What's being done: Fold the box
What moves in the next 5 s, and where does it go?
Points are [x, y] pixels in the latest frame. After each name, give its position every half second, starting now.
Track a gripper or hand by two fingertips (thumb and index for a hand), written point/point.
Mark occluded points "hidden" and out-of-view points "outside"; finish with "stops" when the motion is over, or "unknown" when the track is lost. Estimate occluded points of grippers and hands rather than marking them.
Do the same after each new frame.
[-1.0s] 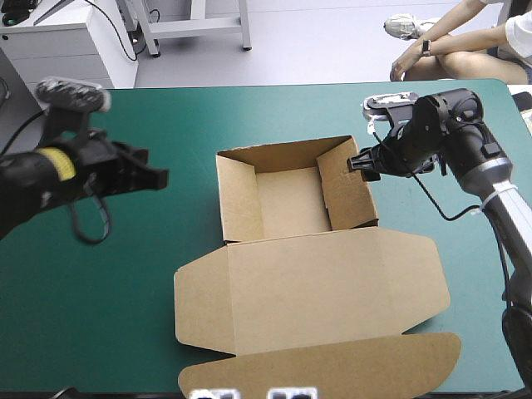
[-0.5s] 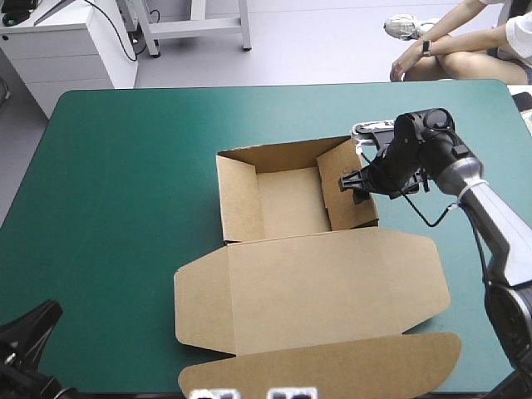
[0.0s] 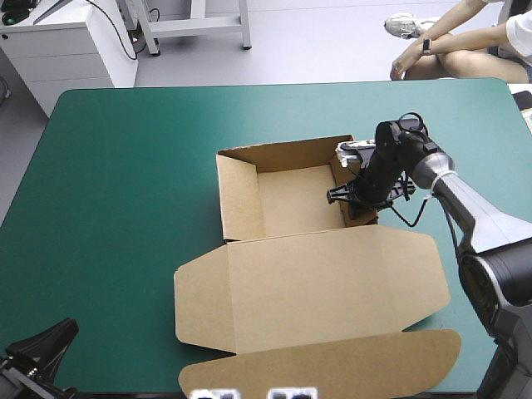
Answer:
brown cardboard box: [311, 272] [317, 253] [399, 208] [430, 201] [430, 208] stops
left gripper: [70, 319]/[77, 327] [70, 319]/[77, 327] [79, 319]/[86, 327] [82, 318]/[89, 326] [81, 318]/[88, 326] [81, 323]/[87, 331] [85, 329]/[91, 337] [93, 334]/[99, 342] [94, 338]/[100, 346] [92, 341]/[98, 350] [108, 347]/[114, 354]
right gripper: [352, 217]/[358, 215] [365, 192]/[371, 190] [467, 166]/[474, 166] [499, 163]/[507, 164] [491, 152]/[501, 152] [461, 155]/[471, 154] [437, 199]/[446, 198] [433, 259]/[440, 255] [435, 286]/[443, 282] [440, 302]/[448, 299] [442, 303]/[450, 300]
hand on the left: [404, 74]/[395, 80] [404, 76]/[395, 81] [405, 72]/[397, 78] [408, 72]/[400, 77] [412, 73]/[405, 78] [414, 73]/[406, 78] [410, 71]/[402, 77] [404, 67]/[396, 74] [404, 70]/[396, 77] stops
hand on the right: [398, 70]/[392, 79] [398, 71]/[392, 80] [401, 68]/[395, 77] [403, 67]/[398, 76] [407, 67]/[402, 76] [409, 67]/[404, 77] [407, 66]/[402, 75] [405, 62]/[399, 72] [404, 65]/[398, 75] [403, 69]/[397, 79] [402, 70]/[397, 79]

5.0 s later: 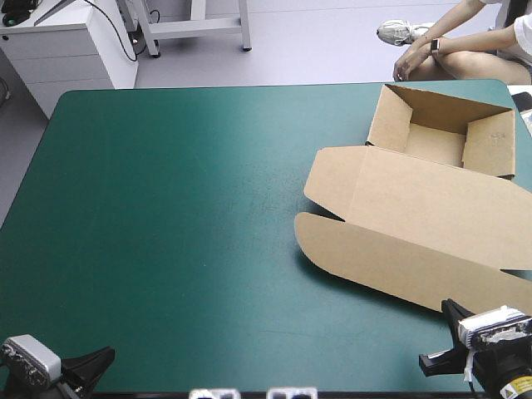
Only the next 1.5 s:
hand on the right: [402, 70]/[397, 79] [403, 70]/[398, 79] [444, 53]/[444, 64] [478, 99]/[483, 119]

